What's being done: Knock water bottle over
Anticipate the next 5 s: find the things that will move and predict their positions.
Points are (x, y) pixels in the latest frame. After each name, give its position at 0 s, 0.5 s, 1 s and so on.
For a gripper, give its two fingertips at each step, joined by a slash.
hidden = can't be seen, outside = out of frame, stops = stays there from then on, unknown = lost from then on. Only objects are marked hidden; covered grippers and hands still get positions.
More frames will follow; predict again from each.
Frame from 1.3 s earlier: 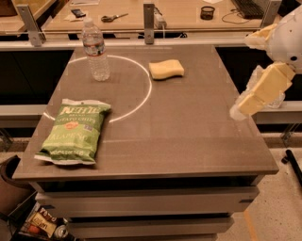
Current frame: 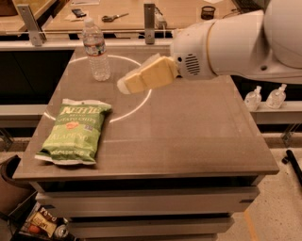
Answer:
robot gripper with yellow fingers: (121, 88)/(127, 78) (104, 70)/(110, 61) (99, 62)/(106, 54) (92, 57)/(100, 49) (81, 61)/(89, 53) (70, 65)/(79, 57) (67, 69)/(76, 60) (74, 69)/(83, 60) (79, 68)/(87, 59) (78, 64)/(88, 55) (80, 58)/(89, 50)

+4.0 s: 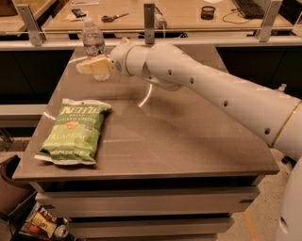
clear plastic water bottle: (96, 51) (96, 51) (96, 51) (95, 51) (95, 51) (94, 51) (95, 49) (100, 46) (108, 43) (115, 44) (116, 46)
robot gripper with yellow fingers: (79, 68)/(87, 59) (78, 64)/(88, 55) (80, 58)/(89, 50) (83, 53)/(91, 47) (83, 52)/(91, 47) (84, 52)/(90, 47) (86, 50)/(92, 45) (90, 46)/(96, 42) (99, 43)/(103, 38) (106, 45)/(109, 40) (107, 48)/(109, 41)

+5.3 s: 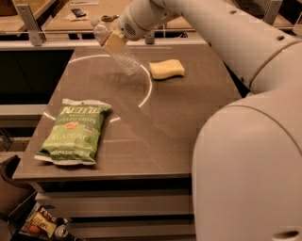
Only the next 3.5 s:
clear plastic water bottle: (116, 47) (114, 55) (111, 63) (104, 68) (98, 73) (95, 73) stops
robot gripper with yellow fingers: (107, 49)/(108, 42) (105, 57)/(107, 49) (103, 66)/(105, 56) (97, 74)/(99, 64) (91, 80)/(93, 70) (88, 81)/(90, 71) stops

